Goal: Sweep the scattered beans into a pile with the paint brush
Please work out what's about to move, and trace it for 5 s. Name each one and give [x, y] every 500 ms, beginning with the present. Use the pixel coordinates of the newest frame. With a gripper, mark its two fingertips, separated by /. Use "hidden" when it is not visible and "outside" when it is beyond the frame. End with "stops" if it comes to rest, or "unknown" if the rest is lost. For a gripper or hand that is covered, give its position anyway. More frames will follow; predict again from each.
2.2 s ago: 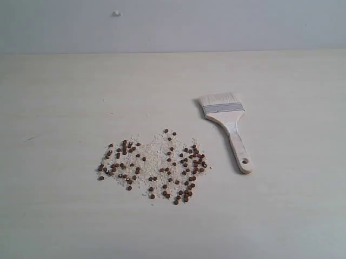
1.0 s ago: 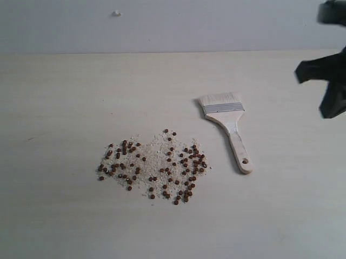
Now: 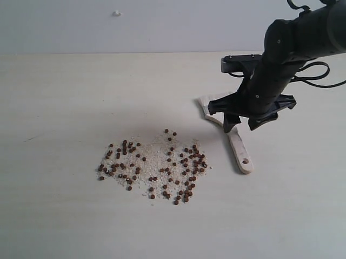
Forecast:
white wooden paint brush: [228, 125] [228, 125] [228, 125] [228, 125] [230, 124] [231, 122] [239, 112] [245, 102] [248, 86] [234, 45] [228, 39]
robot's left gripper: outside outside outside outside outside outside outside outside outside outside [101, 12]/[119, 58]
robot's right gripper: [225, 128]/[250, 127] [222, 137]/[247, 136] [219, 133]/[243, 132] [230, 139]/[251, 137] [231, 133]/[250, 131] [231, 131]/[246, 127] [236, 116]/[251, 111] [239, 103]/[255, 99] [246, 98]/[263, 93] [224, 54]/[240, 50] [219, 41]/[235, 38]

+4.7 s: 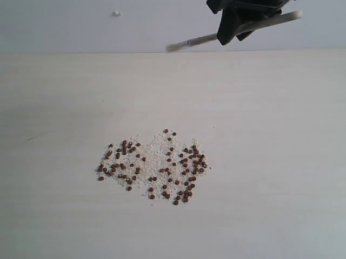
white wooden paint brush: [231, 33] [226, 41] [222, 45] [221, 44] [221, 44] [218, 43] [196, 46] [141, 40] [111, 35] [113, 40] [116, 41]
robot's left gripper: outside [143, 20]/[155, 69] [182, 23]/[193, 66] [199, 24]/[210, 66] [205, 32]/[214, 62] [208, 45]/[211, 56] [198, 53]/[201, 60] [155, 47]/[158, 51] [115, 34]/[116, 37] [119, 35]/[121, 39] [124, 37]/[125, 41]
robot's right gripper: [221, 39]/[238, 35] [216, 50]/[232, 47] [213, 51]/[229, 48] [211, 50]/[227, 47] [211, 50]/[226, 47] [211, 50]/[226, 48] outside outside outside outside outside

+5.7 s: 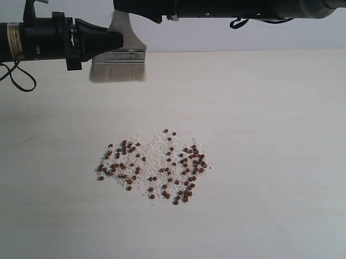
white wooden paint brush: [119, 43] [126, 45] [128, 45] [128, 45] [128, 43] [130, 43] [147, 41] [207, 27] [259, 5] [269, 6] [269, 19]
robot's left gripper: [124, 37]/[125, 41] [133, 40]/[134, 44] [133, 40]/[134, 43] [133, 39]/[134, 43] [132, 36]/[134, 39] [133, 37]/[134, 40] [128, 21]/[137, 34] [122, 22]/[122, 23] [56, 14]/[57, 15] outside outside
robot's right gripper: [116, 1]/outside outside outside outside [116, 0]/outside outside outside outside outside outside outside

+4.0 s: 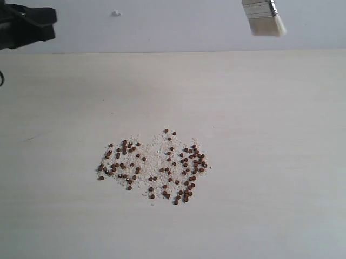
white wooden paint brush: [259, 5] [269, 6] [269, 19] [256, 50] [243, 54] [260, 36] [284, 56] [263, 77] [230, 97] [196, 116] [182, 110]
robot's left gripper: [56, 14]/[57, 15] outside outside outside outside stops
robot's right gripper: outside outside outside outside outside outside [279, 9]/[287, 5] [249, 55]/[256, 52] [219, 98]/[225, 95] [184, 88]/[190, 86] [161, 81]/[167, 80]

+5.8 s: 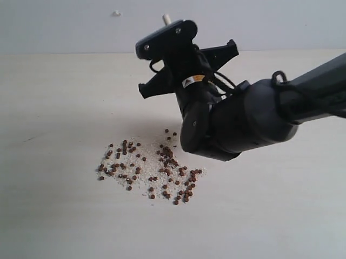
white wooden paint brush: [185, 87] [174, 99] [162, 111] [151, 106] [203, 122] [188, 143] [161, 140] [159, 145] [163, 154] [168, 162] [157, 142]
brown beans and white grains: [151, 167] [151, 167] [151, 167] [151, 169] [151, 169] [147, 169] [138, 169] [136, 169] [136, 169] [135, 169] hidden
robot's right gripper: [175, 51]/[181, 48] [178, 68]/[183, 66] [136, 83]/[140, 80] [121, 78]/[126, 74] [212, 71]/[219, 69] [180, 109]/[186, 106] [156, 102]/[161, 100] [136, 86]/[142, 84] [167, 105]/[172, 103] [155, 125]/[161, 123] [147, 110]/[153, 109]

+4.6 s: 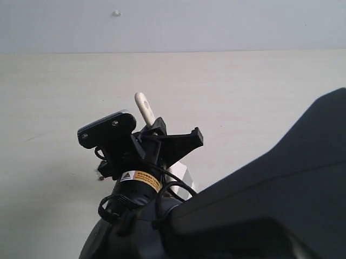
white wooden paint brush: [168, 162] [154, 137] [148, 118] [119, 115] [91, 113] [95, 126] [105, 126] [100, 109] [114, 118] [135, 118] [100, 113]
brown beans and white grains: [135, 169] hidden hidden hidden [134, 168] [134, 168] [136, 168] hidden [139, 168] stops
robot's right gripper: [155, 124]/[161, 122] [151, 105]/[157, 104] [146, 85]/[153, 84] [117, 85]/[122, 80] [97, 48]/[105, 49] [93, 76]/[99, 77] [112, 87]/[118, 87] [110, 68]/[117, 68] [111, 76]/[118, 77] [136, 76]/[142, 76] [94, 75]/[102, 75]

